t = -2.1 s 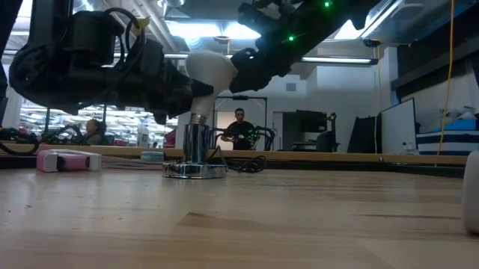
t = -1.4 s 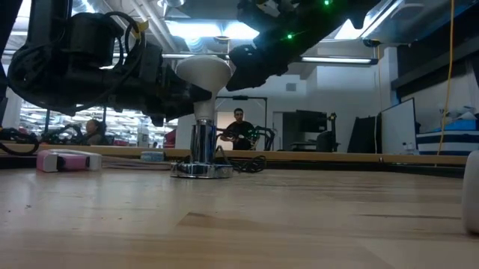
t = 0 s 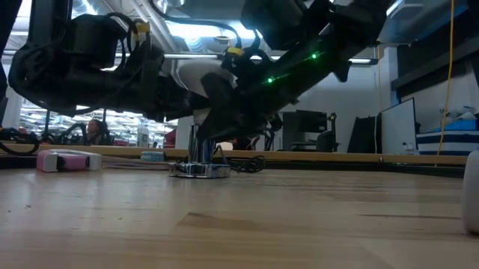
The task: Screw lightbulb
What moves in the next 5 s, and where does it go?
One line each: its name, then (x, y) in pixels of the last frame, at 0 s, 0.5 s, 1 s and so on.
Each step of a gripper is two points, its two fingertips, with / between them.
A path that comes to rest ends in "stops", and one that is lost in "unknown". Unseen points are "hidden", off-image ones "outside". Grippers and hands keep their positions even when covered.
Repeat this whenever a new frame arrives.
white light bulb: (202, 90) (203, 91) (203, 91) (202, 91) (203, 91) (200, 91) (193, 89) stops
chrome lamp socket base: (201, 155) (201, 155) (201, 155) (201, 155) (201, 155) (197, 155) (189, 155) stops
robot's left gripper: (208, 109)/(210, 104) (206, 117)/(209, 113) (207, 116)/(209, 114) (207, 116)/(209, 113) (207, 116)/(209, 113) (207, 116)/(209, 113) (207, 116)/(209, 113) (206, 118)/(209, 115) (203, 114)/(205, 109) (193, 111)/(194, 106) (195, 109)/(195, 104)
robot's right gripper: (199, 137)/(216, 139) (200, 135)/(217, 138) (204, 124)/(222, 127) (251, 94)/(264, 92) (227, 68)/(241, 68) (216, 65)/(229, 67) (203, 70)/(217, 73) (199, 69)/(213, 73) stops

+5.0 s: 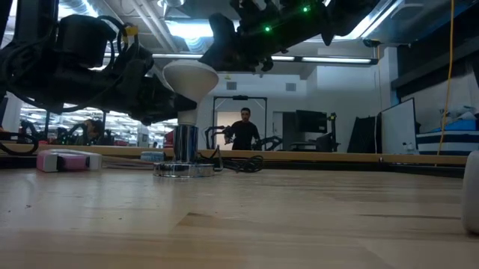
robot's right gripper: (199, 70)/(213, 73) (202, 70)/(216, 71) (212, 64)/(225, 63) (225, 71)/(239, 69) (212, 102)/(224, 104) (192, 149)/(209, 151) (200, 155)/(217, 158) (197, 143)/(215, 145) (186, 143)/(203, 145) (184, 164)/(203, 165) (200, 164)/(220, 162)

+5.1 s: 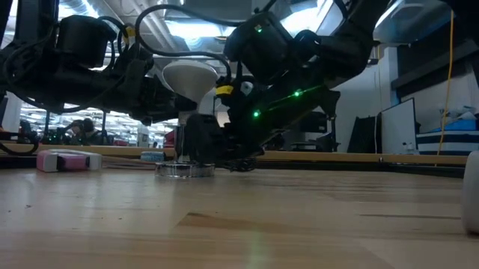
white light bulb: (189, 87) (189, 87) (189, 87) (187, 86) (188, 87) (190, 88) (191, 88) (191, 88) (195, 87) (201, 85) (201, 85)
chrome lamp socket base: (186, 155) (184, 155) (186, 155) (191, 153) (187, 154) (182, 155) (183, 155) (183, 155) (190, 156) (197, 156) (197, 156)
bundled black power cord: (229, 163) (229, 163) (229, 163) (231, 162) (230, 162) (229, 162) (229, 162) (229, 162) (221, 162) (211, 162) (211, 162)
robot's left gripper: (195, 109)/(195, 104) (195, 109)/(195, 104) (195, 109)/(195, 104) (195, 108)/(196, 103) (195, 110)/(195, 106) (193, 117)/(194, 113) (192, 120)/(193, 117) (192, 121)/(193, 116) (201, 115)/(201, 109) (205, 117)/(205, 112) (204, 119)/(204, 114)
robot's right gripper: (203, 164)/(222, 161) (179, 135)/(199, 136) (188, 165)/(207, 163) (200, 166)/(219, 162) (189, 166)/(208, 164) (185, 166)/(204, 164) (209, 173)/(226, 168) (205, 157)/(222, 154) (206, 143)/(222, 141) (207, 134)/(224, 133) (199, 161)/(219, 159)

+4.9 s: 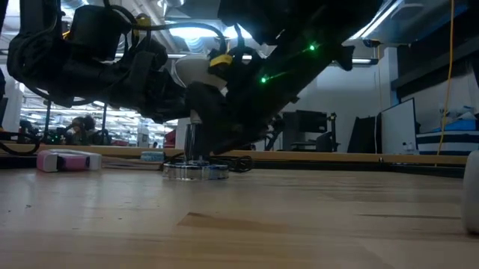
white light bulb: (201, 85) (201, 85) (201, 85) (203, 85) (205, 85) (207, 84) (209, 84) (210, 84) (213, 86) (218, 88) (226, 88)
chrome lamp socket base: (197, 156) (198, 156) (198, 156) (200, 156) (203, 156) (206, 156) (207, 156) (208, 156) (205, 156) (211, 156) (219, 157)
bundled black power cord: (211, 162) (209, 162) (209, 162) (207, 162) (206, 162) (205, 162) (204, 162) (189, 162) (165, 161) (154, 162) (153, 162)
robot's left gripper: (204, 119)/(204, 114) (204, 119)/(204, 115) (204, 119)/(204, 115) (204, 119)/(204, 114) (212, 113)/(212, 109) (212, 117)/(213, 114) (213, 119)/(214, 116) (214, 117)/(214, 113) (215, 117)/(216, 113) (218, 116)/(219, 113) (236, 119)/(238, 116)
robot's right gripper: (196, 154)/(216, 153) (210, 168)/(231, 167) (216, 167)/(237, 164) (222, 161)/(240, 157) (208, 138)/(227, 137) (207, 141)/(225, 139) (205, 169)/(223, 165) (226, 173)/(245, 167) (234, 171)/(252, 164) (229, 134)/(247, 130) (226, 151)/(245, 146)

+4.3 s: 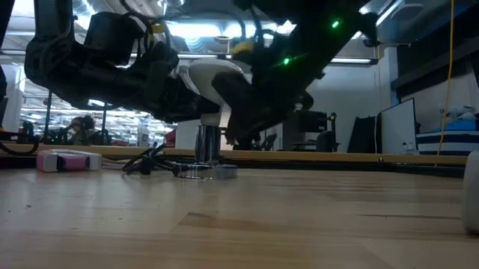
white light bulb: (215, 87) (223, 88) (230, 89) (235, 89) stops
chrome lamp socket base: (207, 156) (216, 156) (224, 157) (230, 157) stops
bundled black power cord: (155, 161) (153, 162) (152, 162) (151, 162) (151, 162) (148, 162) (145, 162) (147, 162) (163, 163) (183, 165) (185, 165)
robot's left gripper: (216, 118)/(217, 114) (230, 117)/(232, 114) (237, 117)/(239, 114) (236, 117)/(238, 114) (236, 118)/(238, 115) (236, 118)/(238, 115) (236, 118)/(238, 114) (236, 117)/(239, 113) (236, 119)/(238, 116) (236, 119)/(238, 116) (234, 123)/(236, 120)
robot's right gripper: (230, 139)/(248, 135) (223, 146)/(242, 142) (237, 163)/(254, 156) (235, 169)/(253, 162) (247, 175)/(264, 166) (263, 172)/(277, 160) (238, 122)/(256, 120) (236, 168)/(253, 161) (253, 173)/(269, 163) (251, 152)/(267, 144) (219, 150)/(242, 155)

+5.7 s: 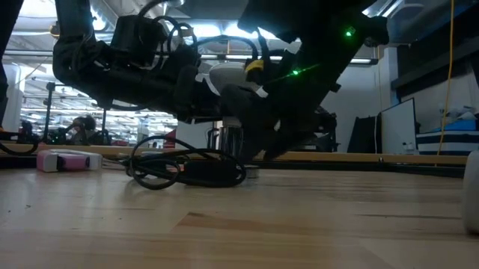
bundled black power cord: (187, 166) (195, 167) (202, 167) (213, 169) (237, 171) (248, 173) (249, 173) (255, 172) (281, 169) (302, 168) (302, 168)
robot's right gripper: (245, 159)/(267, 158) (229, 149)/(255, 156) (229, 178)/(256, 184) (264, 179)/(289, 179) (280, 174)/(301, 168) (270, 134)/(293, 135) (251, 177)/(276, 178) (264, 184)/(287, 181) (265, 171)/(285, 165) (259, 157)/(280, 152) (235, 147)/(257, 148)

